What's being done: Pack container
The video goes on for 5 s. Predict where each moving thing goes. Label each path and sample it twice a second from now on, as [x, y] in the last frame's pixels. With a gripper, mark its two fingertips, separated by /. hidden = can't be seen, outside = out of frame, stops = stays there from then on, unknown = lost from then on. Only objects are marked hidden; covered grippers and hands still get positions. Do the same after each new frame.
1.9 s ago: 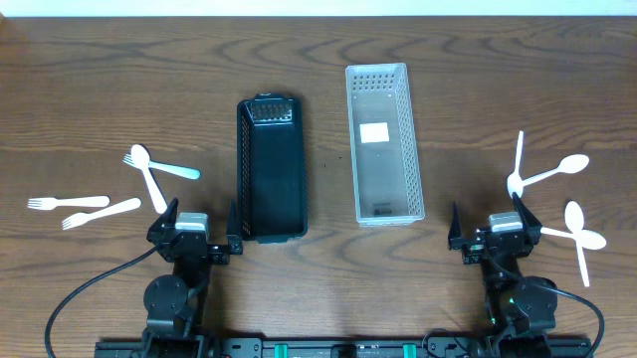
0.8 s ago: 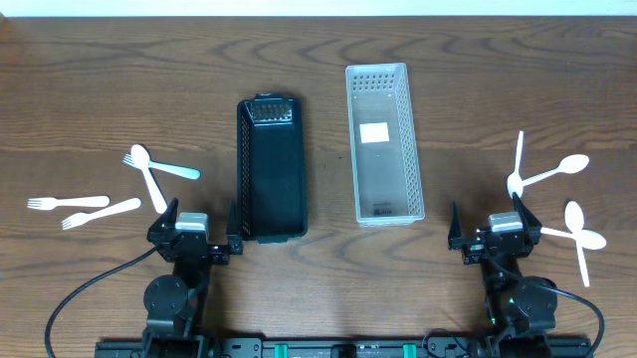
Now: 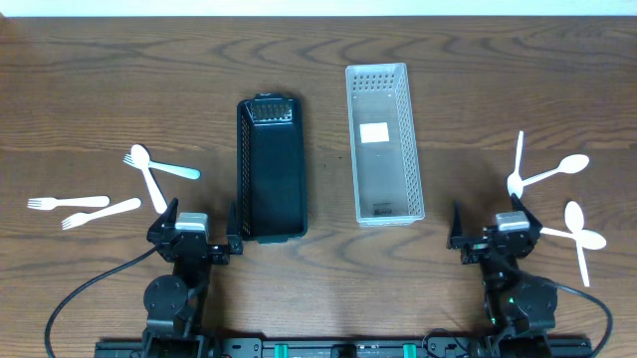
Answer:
dark green plastic basket: [272, 168] [272, 168] [272, 168] [272, 168] [272, 168] [275, 168] [290, 170] [303, 171] stops
clear plastic basket: [384, 144] [384, 144] [384, 144] [384, 144] [384, 144] [382, 145] [374, 146] stops
robot's left gripper: [177, 200]/[230, 203] [164, 183]/[222, 185] [145, 148]/[200, 138] [172, 150]/[185, 146] [200, 159]/[201, 159] [241, 157]/[242, 157] [256, 156]/[256, 156] [271, 153]/[272, 153] [265, 151]/[266, 151] [221, 198]/[222, 197] [218, 195]/[219, 194]
robot's right gripper: [454, 202]/[509, 196] [467, 178]/[528, 171] [459, 147]/[517, 142] [462, 130]/[463, 130] [447, 140]/[447, 140] [421, 145]/[421, 145] [407, 156]/[407, 156] [403, 161]/[403, 161] [408, 155]/[410, 154] [398, 162]/[399, 161] [373, 202]/[374, 202]

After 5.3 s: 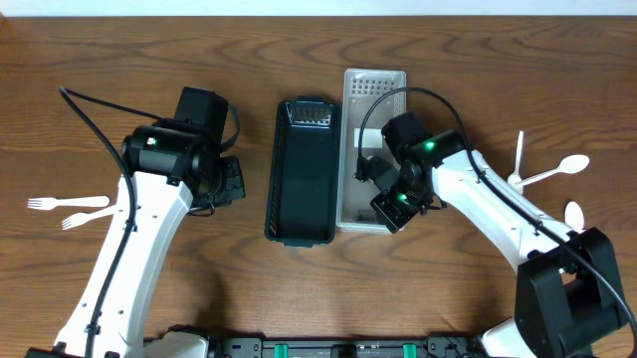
clear plastic basket: [371, 151] [372, 157] [372, 163] stops
white plastic spoon: [517, 169] [517, 169] [517, 169] [517, 169] [517, 169] [517, 169] [517, 169] [494, 147] [466, 118] [423, 121] [372, 160]
robot's left gripper: [218, 195]/[219, 194] [218, 195]/[219, 194] [201, 190]/[214, 188] [143, 196]/[182, 182] [139, 197]/[180, 182] stops
robot's right gripper: [379, 222]/[379, 222] [375, 237]/[375, 237] [366, 184]/[383, 169] [459, 98]/[520, 102] [521, 130]/[575, 149] [492, 161]/[539, 172] [482, 165]/[523, 174] [499, 167]/[505, 169] [484, 160]/[485, 160] [399, 116]/[400, 116] [361, 157]/[377, 159]

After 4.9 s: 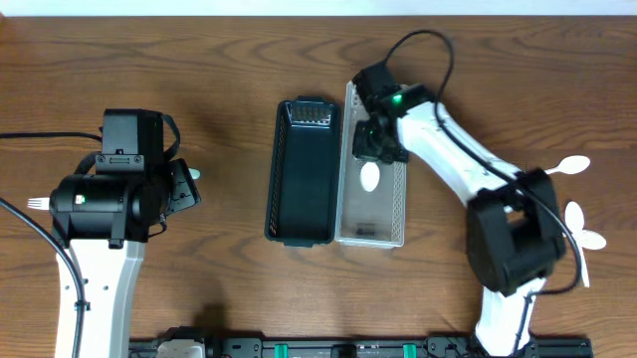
white plastic spoon: [554, 170] [554, 170] [554, 170] [554, 170] [553, 169] [545, 159] [529, 138] [405, 107] [372, 161] stops
robot's right gripper: [367, 156]/[374, 157] [418, 74]/[443, 79] [580, 108]/[607, 144] [546, 147]/[569, 178] [537, 157]/[558, 180] [545, 168]/[547, 170] [520, 135]/[523, 138] [396, 113]/[402, 114] [368, 156]/[375, 157] [414, 93]/[447, 98] [584, 147]/outside

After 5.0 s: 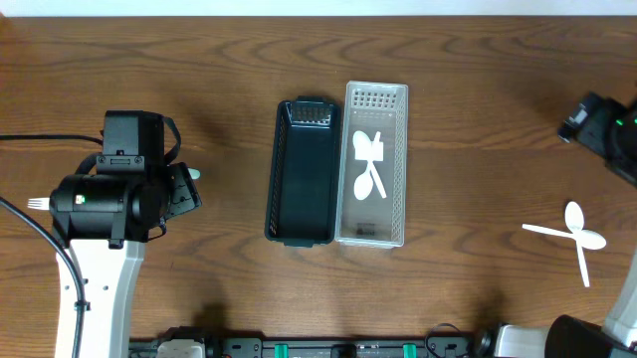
white plastic spoon: [578, 240] [578, 240] [578, 240] [578, 240] [578, 240] [578, 240] [578, 239] [572, 234] [570, 222] [533, 190] [432, 162]
robot's right gripper: [579, 140]/[635, 180] [576, 196]/[625, 234] [545, 213]/[592, 241] [540, 220]/[585, 245] [556, 237]/[598, 269] [551, 239]/[591, 266] [553, 228]/[586, 249] [564, 234]/[572, 239] [566, 237]/[566, 237] [551, 139]/[551, 140] [408, 123]/[409, 123]

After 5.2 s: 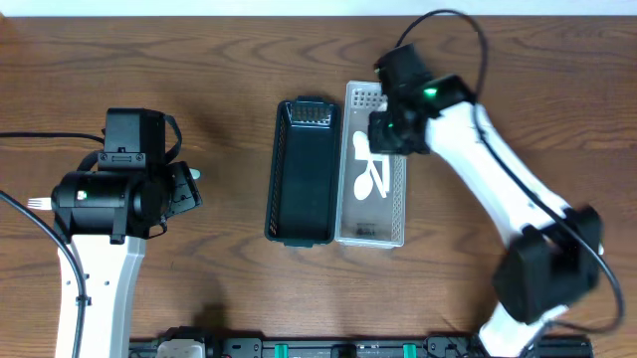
white plastic spoon: [385, 148] [382, 167] stops
white plastic spoon: [569, 232] [569, 232] [569, 232] [569, 232] [569, 232] [569, 232] [568, 233] [567, 235] [562, 228] [541, 187] [520, 146]
robot's right gripper: [384, 145]/[385, 145] [371, 160]/[387, 162] [445, 75]/[471, 76] [611, 143]/[627, 173] [584, 196]/[585, 218] [565, 211]/[563, 233] [562, 218]/[559, 239] [563, 222]/[561, 238] [561, 233]/[560, 237] [559, 234]/[559, 236] [525, 150]/[525, 151]

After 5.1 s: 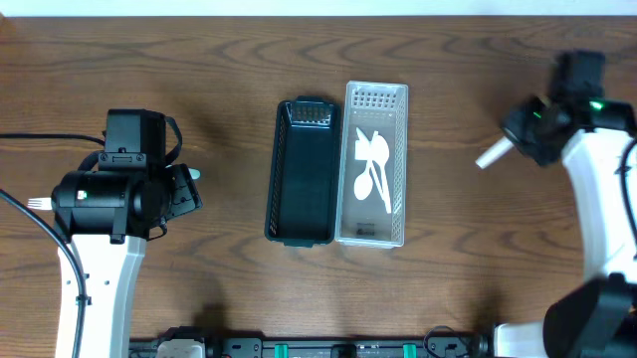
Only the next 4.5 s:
white plastic spoon: [516, 138] [406, 125] [389, 150] [375, 169] stops
robot's left gripper: [139, 207]/[181, 192] [139, 207]/[181, 192] [137, 208]/[183, 192] [134, 208]/[184, 192] [43, 213]/[81, 169] [54, 227]/[68, 183] [72, 241]/[78, 201] [73, 235]/[75, 195] [77, 234]/[78, 201] [87, 242]/[87, 212]
robot's right gripper: [502, 125]/[503, 126] [385, 141]/[386, 141] [370, 162]/[379, 162] [405, 66]/[454, 67] [527, 76]/[583, 94] [515, 99]/[568, 115] [506, 120]/[555, 137] stops

